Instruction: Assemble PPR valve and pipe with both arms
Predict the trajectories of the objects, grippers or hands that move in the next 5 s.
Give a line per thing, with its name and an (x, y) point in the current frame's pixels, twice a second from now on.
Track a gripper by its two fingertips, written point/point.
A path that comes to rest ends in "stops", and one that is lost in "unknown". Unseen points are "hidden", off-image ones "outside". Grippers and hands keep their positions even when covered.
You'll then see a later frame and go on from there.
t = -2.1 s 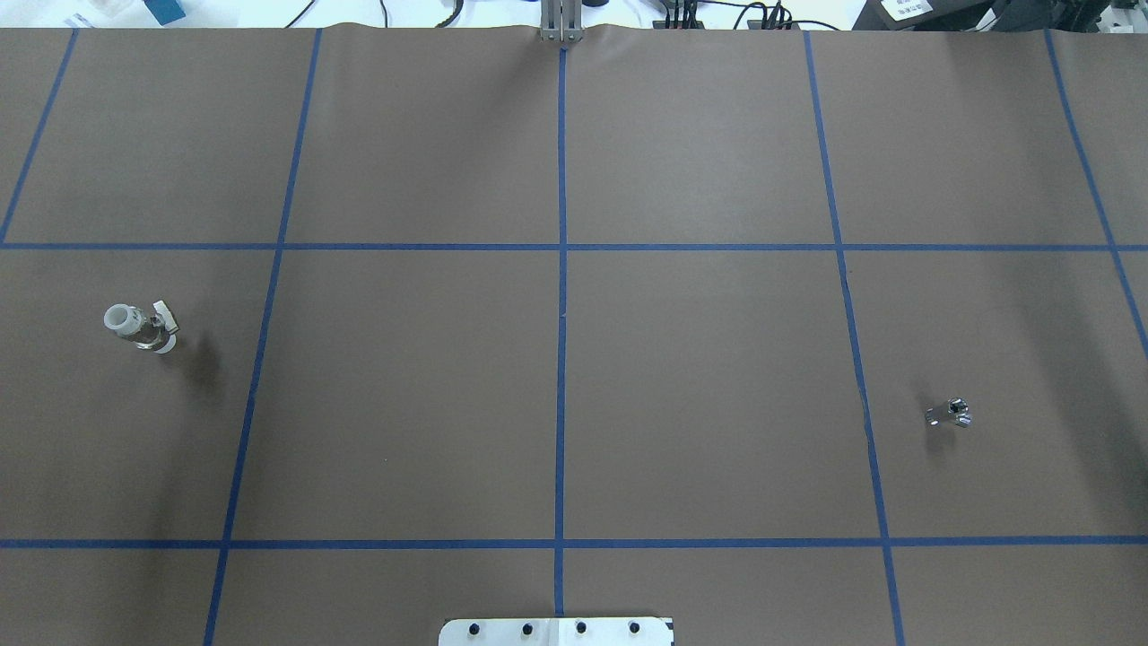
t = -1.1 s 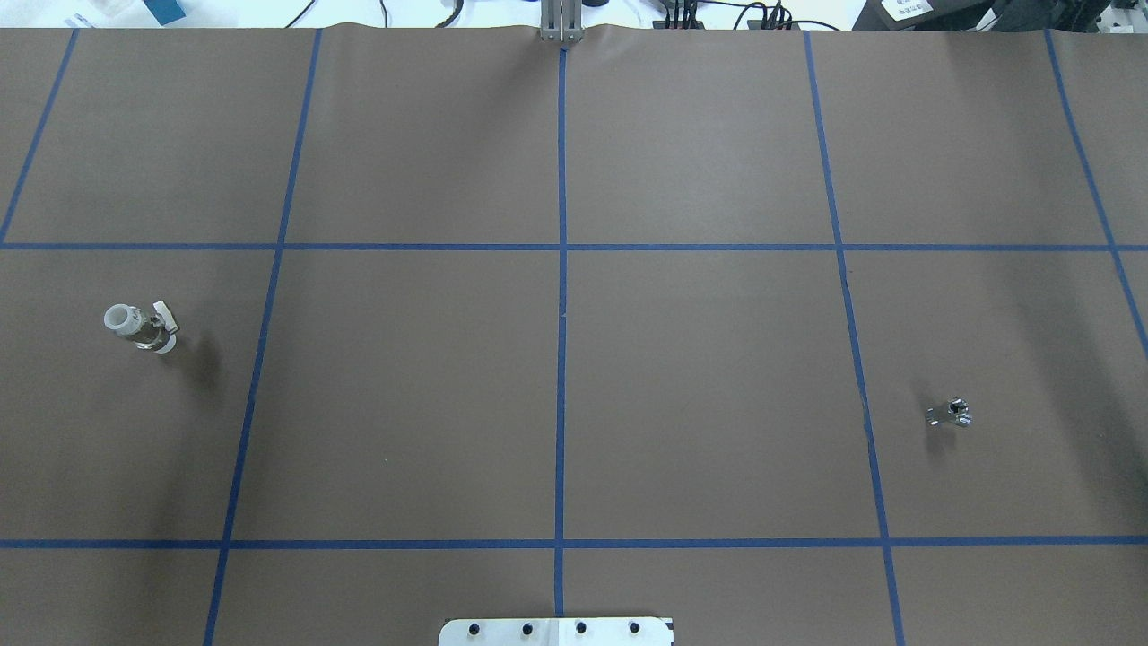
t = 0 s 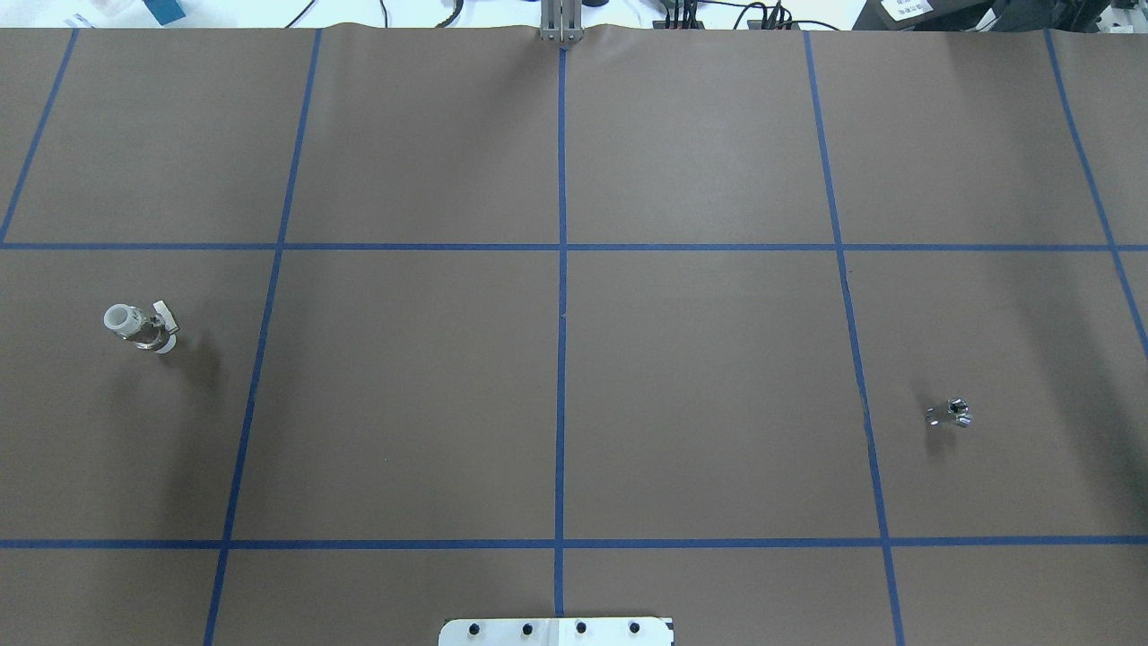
white PPR valve: (142, 328) (142, 328) (142, 328) (142, 328) (142, 328) (142, 328) (168, 317) (226, 290) (384, 302) (507, 312) (558, 317)
robot's left gripper: outside outside/(47, 247) (79, 277)/(143, 286) (115, 311)/(178, 322) (113, 319)/(175, 330) (118, 321)/(168, 330) (140, 318)/(170, 324) (205, 287)/(236, 291) (377, 299)/(410, 296) (513, 300)/(546, 293) (544, 315)/(576, 307)

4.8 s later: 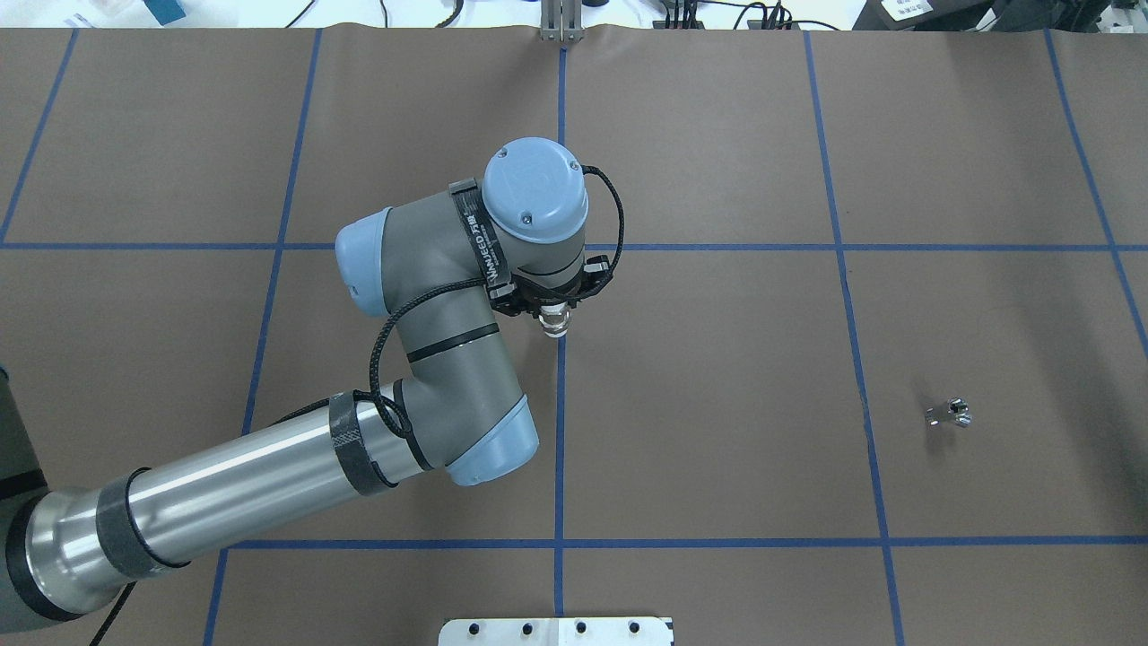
robot's left gripper: (539, 309)/(571, 301) (549, 320)/(581, 313) (540, 319)/(597, 309) (485, 286)/(559, 280) (244, 226)/(323, 243) outside outside outside stops
robot's right gripper: outside outside outside outside outside (1122, 238)/outside (1025, 277)/(1094, 277) (1003, 331)/(1071, 328) (940, 370)/(1008, 370) (921, 390)/(981, 389) (928, 405)/(973, 404)

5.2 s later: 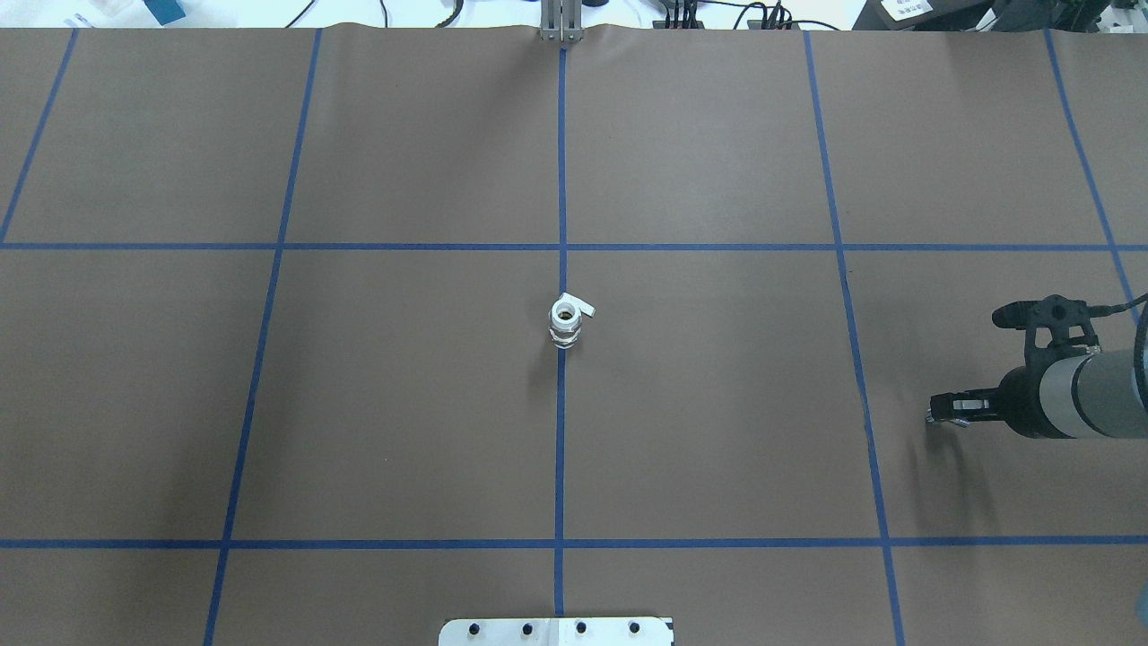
chrome pipe fitting: (951, 415) (951, 415) (915, 390) (853, 347) (791, 305) (697, 273) (615, 269) (563, 278) hidden hidden hidden
robot's right gripper: (931, 408)/(973, 407) (940, 411)/(961, 411) (937, 404)/(956, 404) (884, 360)/(904, 360) (778, 301)/(799, 302) (686, 265)/(709, 268) (580, 255)/(602, 260) (554, 284)/(576, 289) (552, 309)/(573, 313) (551, 307)/(572, 311) (550, 296)/(571, 300)

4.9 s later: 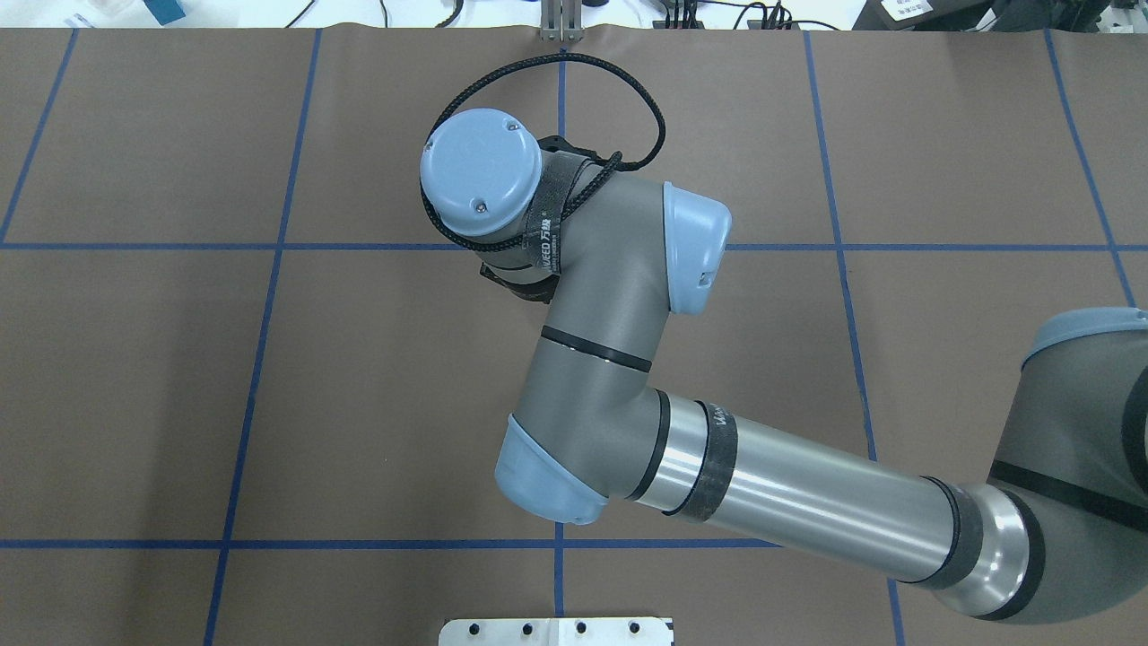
robot's right gripper: (550, 297)/(571, 302) (552, 292)/(573, 296) (551, 294)/(572, 298) (552, 297)/(573, 301) (549, 296)/(570, 300) (553, 299)/(573, 303) (542, 296)/(583, 304) (547, 231)/(622, 242) (688, 107)/(767, 107) (920, 84)/(993, 66) (1107, 144)/outside

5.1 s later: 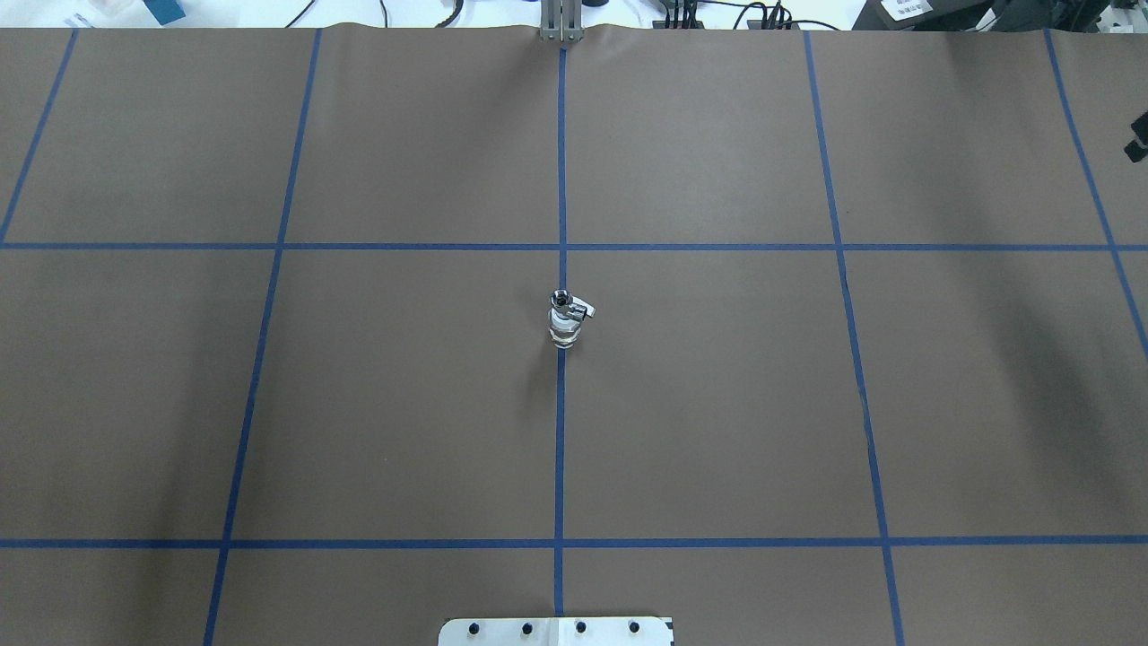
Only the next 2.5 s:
robot's right gripper: (1130, 158)/outside outside outside outside stops

